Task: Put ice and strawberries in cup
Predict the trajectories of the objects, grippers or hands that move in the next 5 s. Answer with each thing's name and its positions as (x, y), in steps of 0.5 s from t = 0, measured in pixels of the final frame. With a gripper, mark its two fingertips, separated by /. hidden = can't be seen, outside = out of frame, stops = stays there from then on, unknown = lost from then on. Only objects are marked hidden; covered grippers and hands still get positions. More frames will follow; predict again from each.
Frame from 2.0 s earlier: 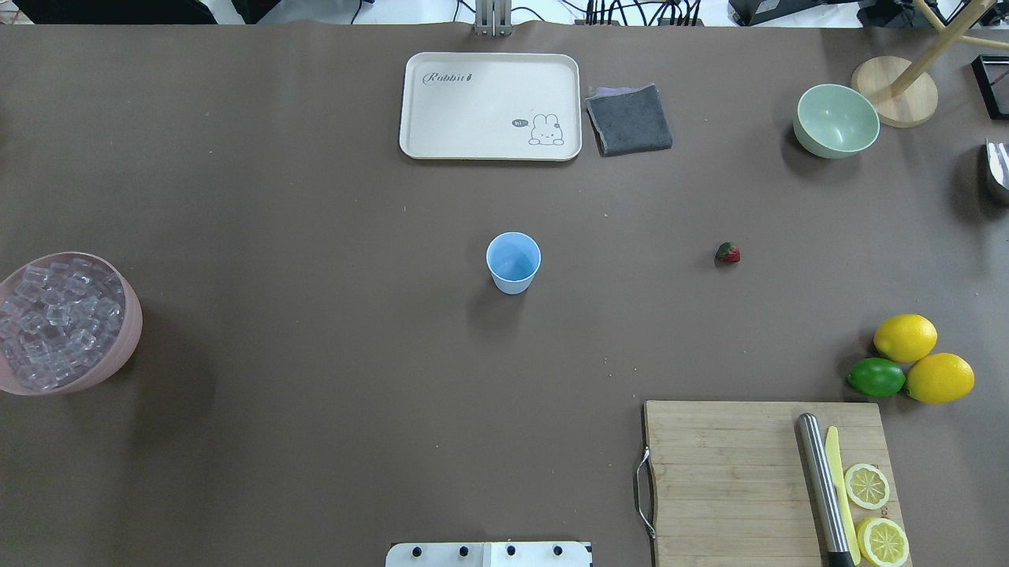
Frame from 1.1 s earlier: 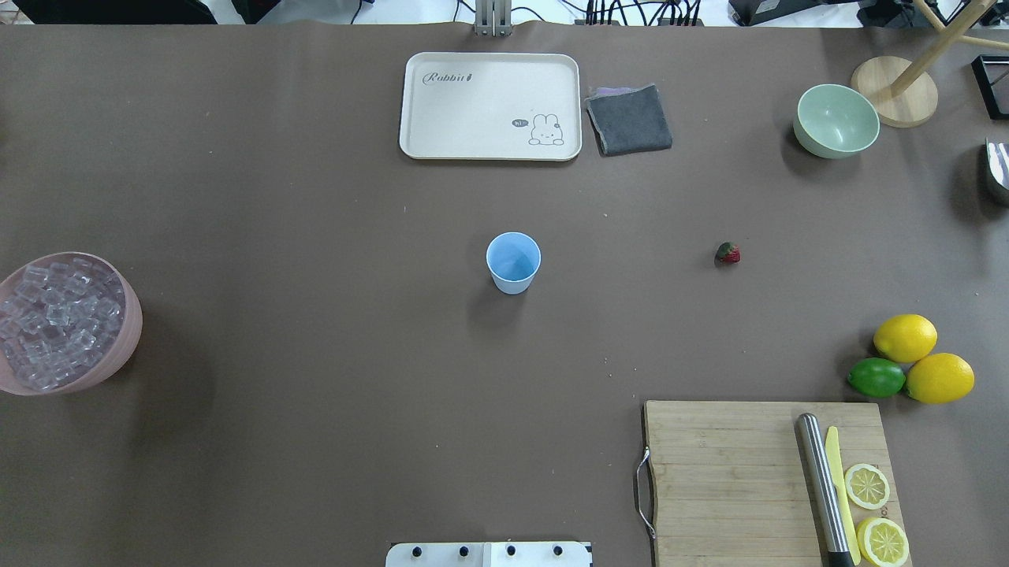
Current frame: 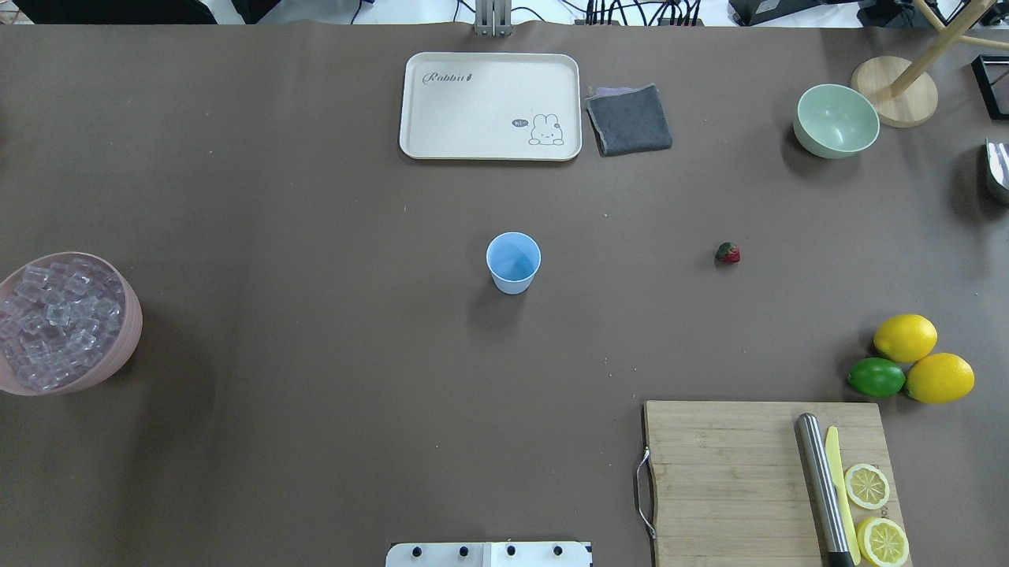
robot's left gripper: outside outside outside outside outside/(19, 272) outside/(50, 317) outside/(55, 345) (6, 342)/(61, 359) (13, 350)/(67, 368) (20, 358)/(74, 378) (26, 360)/(75, 384)

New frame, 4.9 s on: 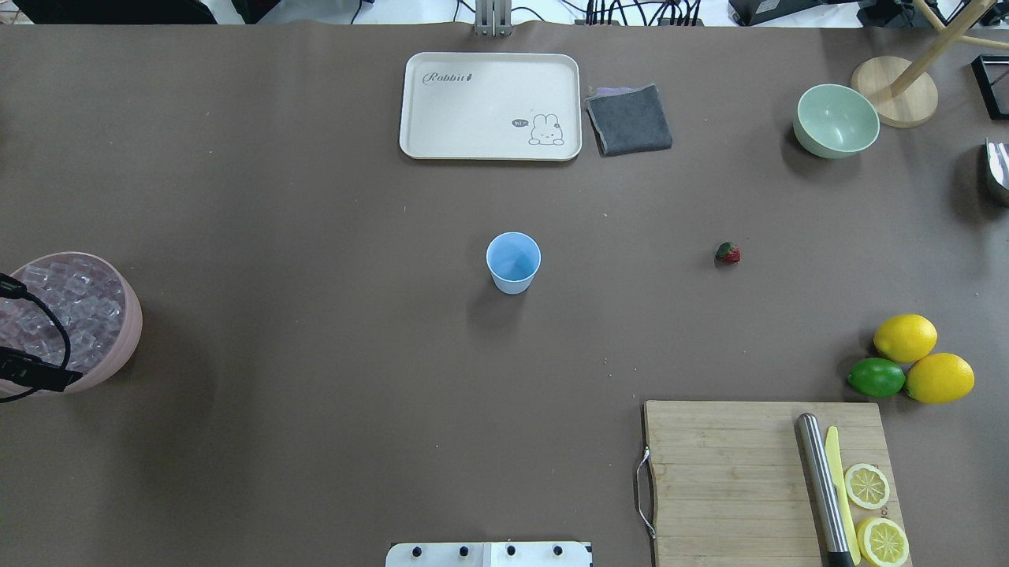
clear ice cube: (60, 369) (61, 376) (61, 375) (53, 359) (52, 321) (100, 250) (191, 215) (329, 217) (420, 224) (457, 225) hidden
robot's left gripper: (25, 360)/(76, 383) (38, 364)/(70, 382) (43, 365)/(67, 378) (34, 352)/(57, 365) (26, 319)/(48, 329) (65, 255)/(87, 260) (179, 222)/(203, 220) (317, 228)/(343, 223) (416, 234)/(443, 228) (483, 246)/(511, 239) (505, 257)/(533, 251)

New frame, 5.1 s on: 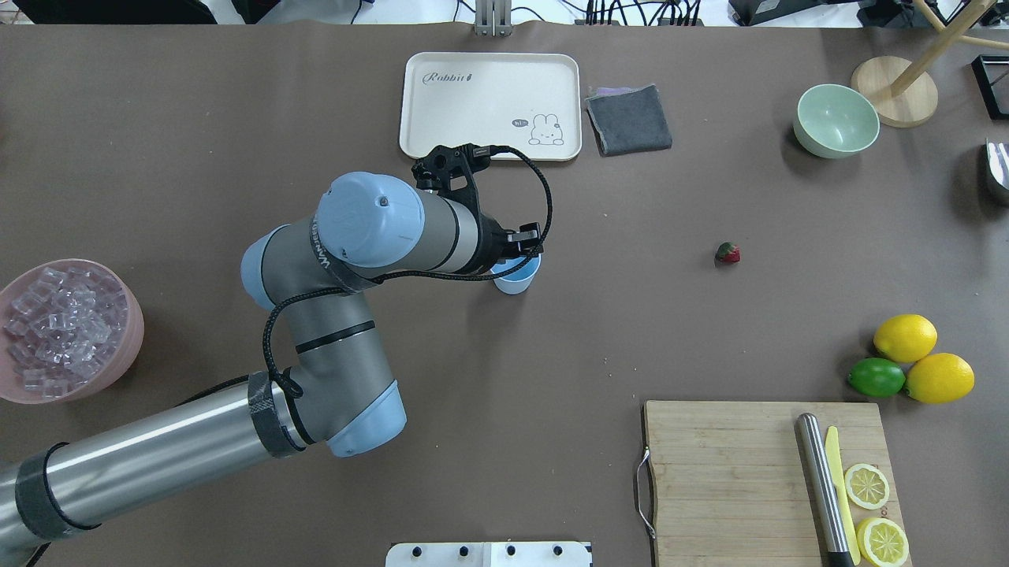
robot's left gripper: (504, 257)/(532, 252) (500, 257)/(531, 253) (472, 251)/(530, 246) (356, 224)/(419, 226) (211, 213)/(271, 232) (91, 232)/(149, 260) (39, 273)/(92, 300) (48, 282)/(87, 302) (56, 284)/(91, 302) (67, 281)/(101, 299) (74, 284)/(105, 301)

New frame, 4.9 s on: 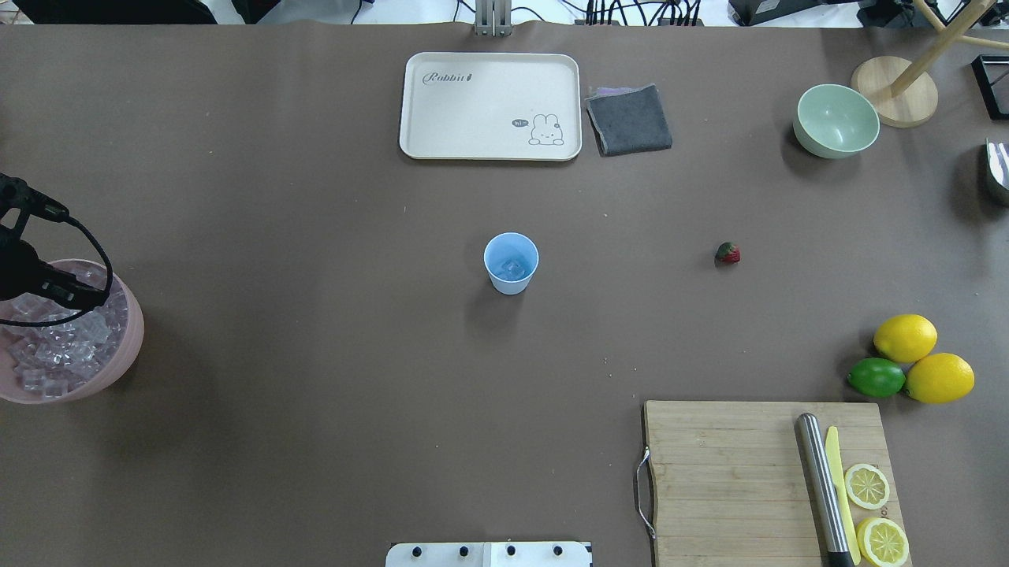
clear ice cube: (95, 312) (94, 312) (102, 310) (185, 272) (268, 235) (365, 218) (456, 232) (500, 237) (512, 244) (516, 263) (515, 268)
robot's left gripper: (72, 282)/(104, 299) (89, 295)/(103, 303) (90, 294)/(101, 300) (95, 248)/(105, 253) (211, 197)/(223, 196) (376, 209)/(389, 205) (460, 228)/(473, 221) (497, 226)/(509, 220) (504, 226)/(517, 219) (501, 251)/(528, 242) (404, 243)/(463, 232)

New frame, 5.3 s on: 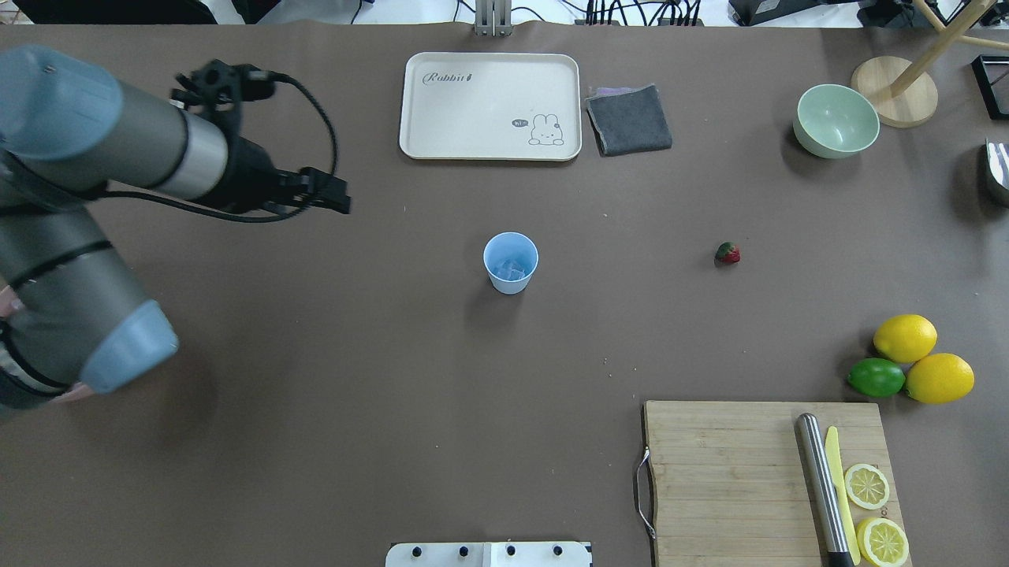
red strawberry: (727, 254) (727, 254) (727, 254) (727, 254) (727, 254) (727, 254) (727, 254) (712, 249) (653, 227) (585, 220) hidden
robot's left gripper: (278, 205)/(337, 206) (13, 176)/(66, 197) outside outside outside stops
robot's right gripper: outside outside (986, 192)/outside (830, 187)/(892, 188) (735, 219)/(794, 221) (704, 247)/(760, 246) (701, 254)/(752, 252) (709, 256)/(729, 255) (658, 222)/(680, 223) (569, 221)/(592, 221) (507, 247)/(531, 248)

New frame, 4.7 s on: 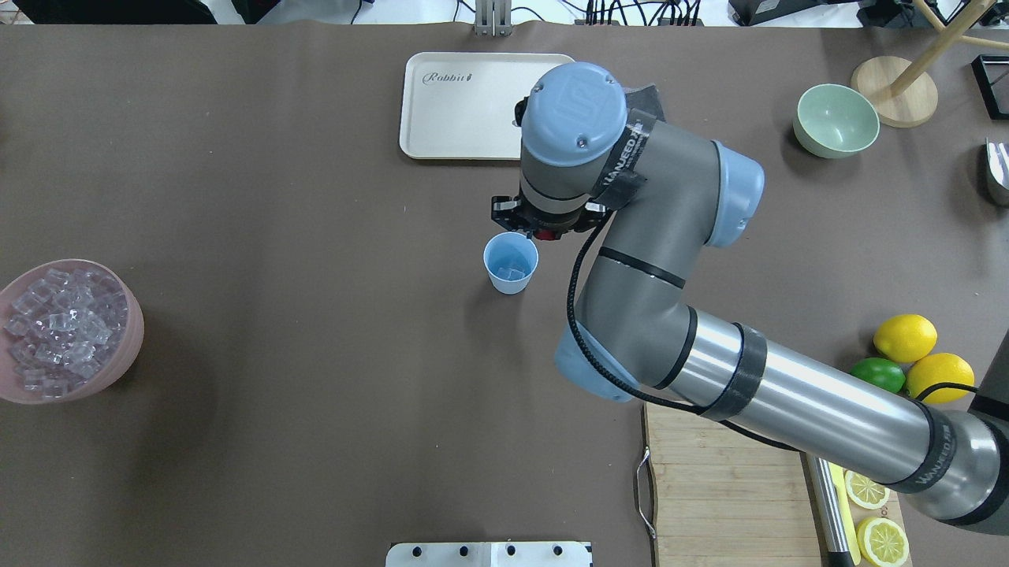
red strawberry: (544, 232) hidden hidden (517, 266) stops
robot's right gripper: (531, 234)/(555, 234) (499, 250)/(522, 251) (481, 251)/(533, 252) (491, 233)/(555, 236) (564, 186)/(623, 193) (727, 153)/(787, 149) (946, 176)/(1004, 157) outside outside outside outside

